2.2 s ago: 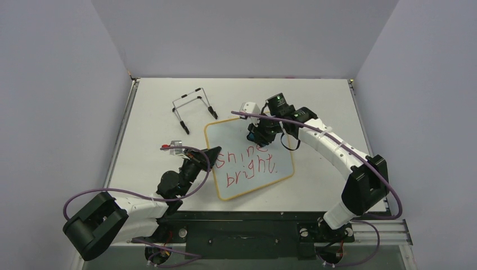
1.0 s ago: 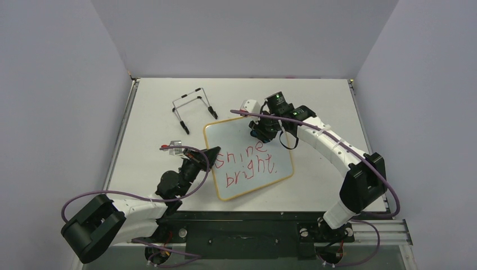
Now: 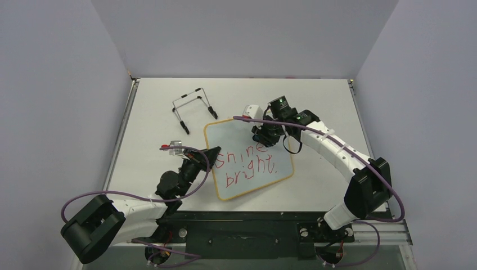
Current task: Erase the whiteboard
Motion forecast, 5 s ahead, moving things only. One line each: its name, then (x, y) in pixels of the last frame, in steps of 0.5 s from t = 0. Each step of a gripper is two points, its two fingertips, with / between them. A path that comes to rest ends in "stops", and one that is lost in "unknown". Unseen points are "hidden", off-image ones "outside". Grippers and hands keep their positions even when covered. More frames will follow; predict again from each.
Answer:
yellow-framed whiteboard: (251, 153) (255, 150) (257, 146) (256, 145) (256, 145) (256, 144) stops
blue eraser: (259, 139) (270, 130) (271, 139) (274, 131) (272, 135) (270, 133) (273, 128) (272, 126) (270, 128) (271, 128) (274, 122)
robot's left gripper: (219, 146)/(220, 146) (225, 141)/(226, 142) (227, 139)/(229, 139) stops
robot's right gripper: (261, 141)/(263, 137) (269, 130)/(270, 126) (269, 139)/(271, 134) (273, 133)/(275, 129) (276, 134)/(279, 130) (269, 134)/(271, 130) (270, 135)/(272, 131) (274, 131)/(276, 127) (273, 124)/(276, 121) (268, 128)/(271, 125) (272, 132)/(275, 128)

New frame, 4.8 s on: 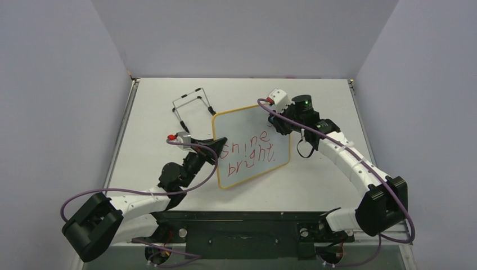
blue eraser: (275, 123) (273, 120) (270, 126) (274, 132) (276, 129) (273, 123) (264, 129) (266, 121) (253, 124) (257, 121) (296, 131)
robot's right gripper: (274, 124)/(277, 121) (268, 127)/(271, 123) (270, 130)/(273, 126) (277, 133)/(280, 129) (274, 133)/(276, 129) (272, 127)/(275, 124) (262, 132)/(265, 129) (259, 124)/(263, 121) (265, 118)/(269, 115) (243, 132)/(246, 129) (300, 127)/(304, 124)

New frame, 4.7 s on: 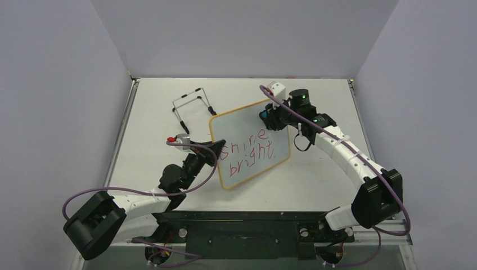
yellow-framed whiteboard: (251, 139) (251, 141) (252, 141) (253, 141) (259, 144) (265, 146) (268, 145) (268, 144) (270, 145) (268, 146) (258, 138)
blue eraser: (266, 118) (323, 143) (327, 155) stops
robot's left gripper: (223, 139)/(224, 139) (222, 140)/(223, 141) (223, 141)/(224, 142) (224, 142)/(226, 143) (228, 145)/(229, 146) (236, 153)/(237, 154) (239, 152)/(241, 154) (243, 141)/(246, 147) (242, 136)/(243, 140) (242, 136)/(243, 137) (230, 130)/(231, 131)
robot's right gripper: (264, 121)/(268, 118) (320, 142)/(324, 140) (324, 157)/(330, 154) (325, 144)/(335, 138) (296, 137)/(301, 115) (269, 137)/(262, 117) (266, 132)/(265, 129) (265, 131)/(264, 128) (265, 131)/(264, 128) (266, 135)/(262, 126) (291, 115)/(296, 93)

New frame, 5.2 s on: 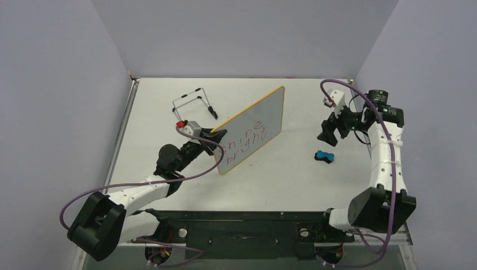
blue eraser: (324, 157) (324, 157) (324, 158) (323, 161) (320, 163) (308, 159) (295, 154) (265, 147) (241, 147) (229, 151) (223, 158)
robot's left gripper: (225, 128)/(226, 129) (222, 129)/(223, 130) (221, 130)/(222, 131) (221, 130)/(222, 131) (221, 130)/(222, 131) (221, 130)/(222, 131) (220, 129)/(221, 130) (218, 128)/(219, 129) stops
robot's right gripper: (318, 136)/(328, 120) (326, 155)/(334, 143) (322, 155)/(329, 143) (322, 163)/(327, 152) (322, 168)/(325, 156) (322, 169)/(324, 159) (317, 161)/(318, 159) (265, 148)/(265, 144) (234, 147)/(236, 142) (225, 156)/(226, 151) (222, 166)/(223, 161)

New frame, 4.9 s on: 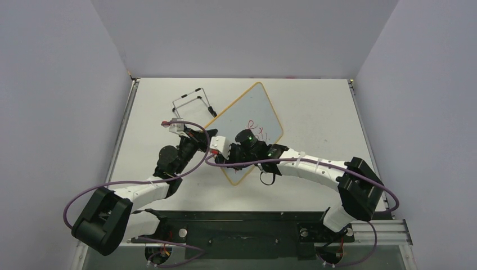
blue eraser: (223, 159) (224, 153) (224, 149) (225, 149) (227, 156) (230, 164) (232, 170) (230, 167) (228, 164) (228, 161) (226, 159)
robot's right gripper: (223, 163)/(224, 158) (230, 146)/(232, 142) (222, 159)/(223, 154) (223, 151)/(224, 147) (227, 146)/(228, 142) (232, 162)/(232, 157) (232, 168)/(231, 163) (230, 166)/(229, 162) (232, 163)/(232, 158) (230, 162)/(231, 157) (228, 160)/(229, 155)

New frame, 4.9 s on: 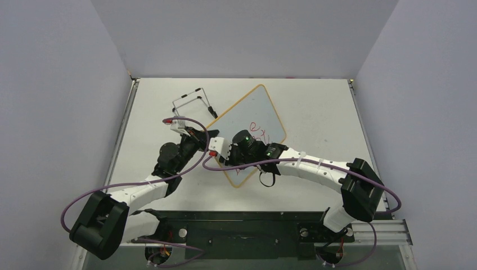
blue eraser: (227, 160) (226, 157) (232, 142) (238, 147) (237, 151) (234, 152) (233, 154) (232, 156) (233, 153) (235, 148) (237, 142)
robot's right gripper: (229, 160)/(230, 156) (227, 158)/(228, 153) (234, 141)/(236, 137) (233, 158)/(234, 154) (234, 159)/(235, 154) (234, 158)/(235, 153) (238, 152)/(239, 148) (238, 151)/(239, 146) (235, 152)/(237, 148) (232, 156)/(233, 151) (239, 149)/(240, 145)

